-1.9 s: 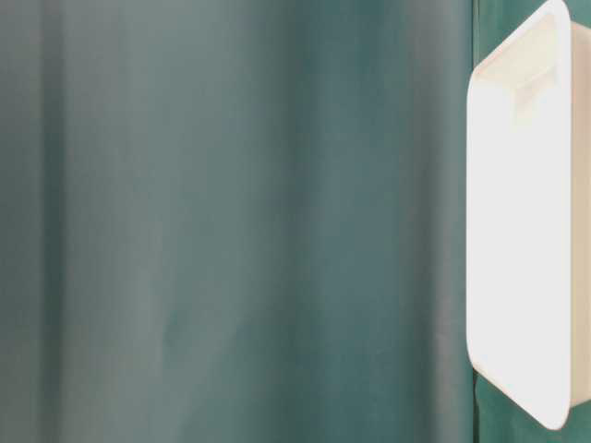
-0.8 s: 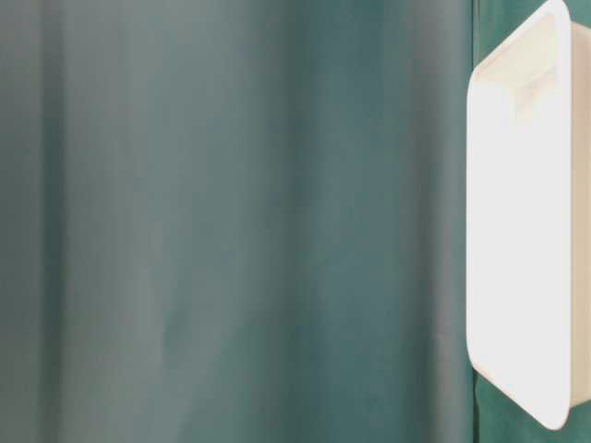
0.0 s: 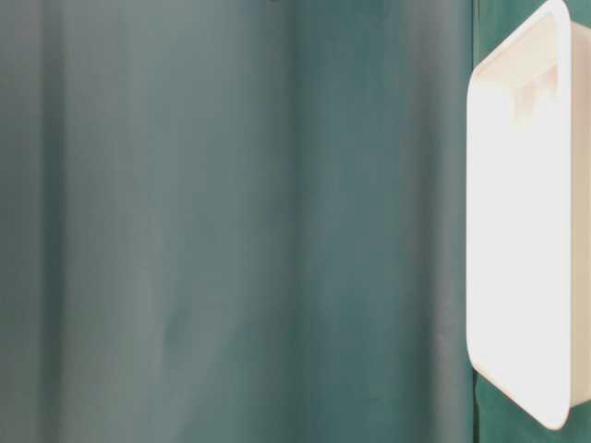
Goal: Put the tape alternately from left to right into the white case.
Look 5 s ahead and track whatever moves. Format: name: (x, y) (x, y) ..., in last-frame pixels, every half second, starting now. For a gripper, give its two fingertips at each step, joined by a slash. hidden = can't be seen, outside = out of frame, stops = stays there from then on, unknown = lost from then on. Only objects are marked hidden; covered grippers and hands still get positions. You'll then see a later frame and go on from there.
robot's left gripper: outside (396, 430)/outside (435, 425)/outside (438, 428)/outside (439, 428)/outside (438, 428)/outside (439, 428)/outside (440, 428)/outside (441, 429)/outside stops
robot's right gripper: outside outside/(349, 28) (406, 23)/(396, 57) outside/(409, 44) outside/(424, 34) outside/(544, 31) outside outside outside outside outside

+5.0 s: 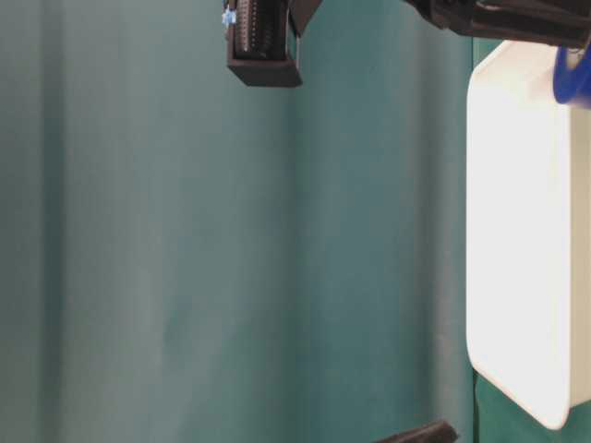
blue tape roll: (582, 61) (516, 146) (490, 244) (488, 295) (525, 311) (553, 322) stops
robot's left gripper: (443, 431)/outside (448, 435)/outside outside outside outside outside outside outside outside outside outside
robot's right gripper: outside (519, 146)/(505, 147) (505, 276)/(490, 270) (505, 323)/(491, 314) (504, 327)/(488, 316) (511, 335)/(479, 312) (514, 339)/(478, 319) (531, 264)/(487, 264) (553, 239)/(504, 245) stops

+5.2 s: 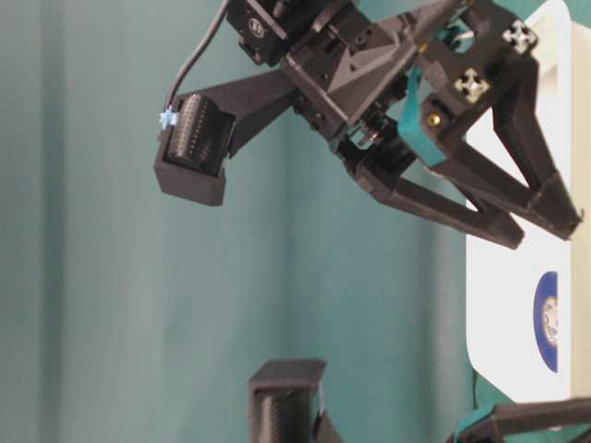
white tape roll: hidden hidden hidden hidden hidden hidden (517, 370) (470, 342) (477, 301) (483, 251) (522, 216)
robot's left gripper: outside outside outside outside outside (581, 410)/(586, 414) (503, 366)/(506, 367) (469, 344)/(472, 344) (477, 289)/(481, 289) (487, 223)/(491, 223) (483, 218)/(489, 217)
robot's right gripper: (555, 238)/(506, 245) (562, 232)/(512, 239) (563, 230)/(513, 238) (563, 230)/(513, 238) (563, 231)/(513, 239) (564, 230)/(513, 238) (562, 232)/(512, 239) (565, 229)/(514, 238) (565, 229)/(514, 237) (568, 226)/(517, 235) (569, 226)/(517, 235)

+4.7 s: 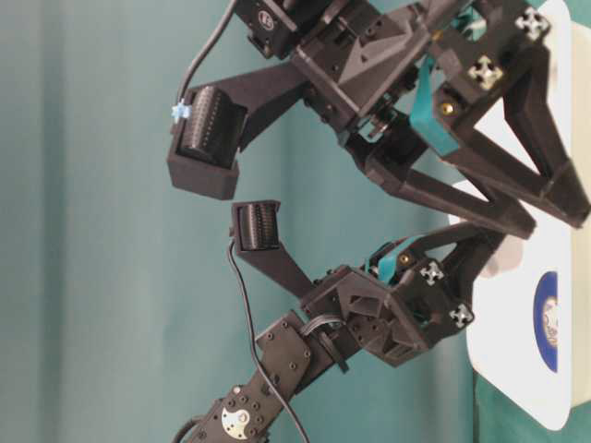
white tape roll: (486, 229) (550, 205) (552, 200) stops
robot's left gripper: (485, 219)/(489, 218) (473, 218)/(504, 213) (471, 228)/(503, 225) (471, 272)/(506, 278) (483, 357)/(524, 382) (480, 363)/(521, 391) (481, 365)/(522, 392) stops
robot's right gripper: (568, 226)/(517, 235) (569, 226)/(518, 235) (569, 225)/(518, 234) (574, 221)/(522, 230) (574, 221)/(522, 230) (577, 220)/(524, 230) outside/(567, 211) outside outside outside outside

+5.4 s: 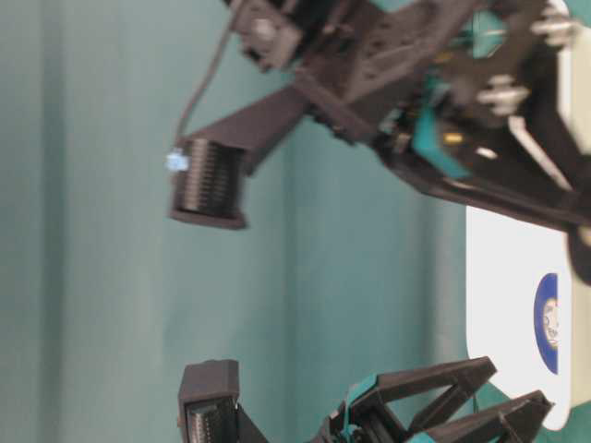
black tape roll: (587, 226) (568, 213) (517, 177) (495, 140) (505, 117) (508, 116) (537, 103) (548, 103) stops
robot's left gripper: (487, 366)/(528, 396) (490, 368)/(532, 398) (491, 369)/(533, 399) (493, 371)/(535, 401) (492, 369)/(534, 399) (490, 367)/(532, 397) (490, 367)/(532, 398) (490, 367)/(532, 397) (491, 368)/(533, 398) (491, 367)/(534, 399) (500, 369)/(546, 407)
robot's right gripper: outside/(572, 232) (539, 234)/(523, 231) (488, 204)/(476, 199) (465, 152)/(457, 145) (494, 114)/(486, 108) (486, 128)/(478, 121) (498, 127)/(476, 109) (503, 125)/(477, 105) (502, 133)/(472, 121) (517, 117)/(478, 125) (538, 99)/(494, 112)

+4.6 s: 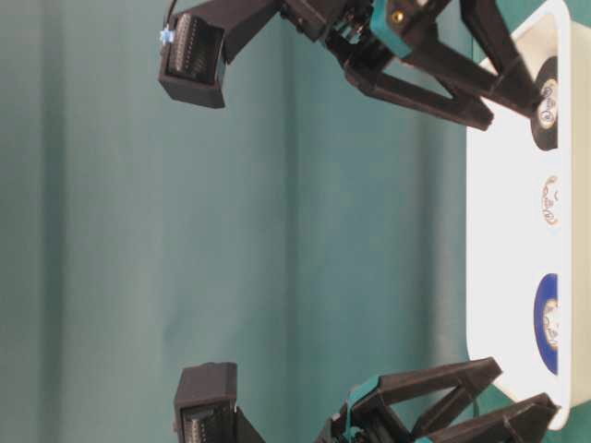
robot's left gripper: (492, 368)/(534, 400) (502, 364)/(550, 404) (570, 252)/outside outside outside outside outside outside outside outside outside
robot's right gripper: (521, 115)/(481, 124) (544, 93)/(498, 107) (550, 87)/(503, 101) (551, 86)/(505, 100) (555, 82)/(507, 97) (565, 73)/(516, 90) stops

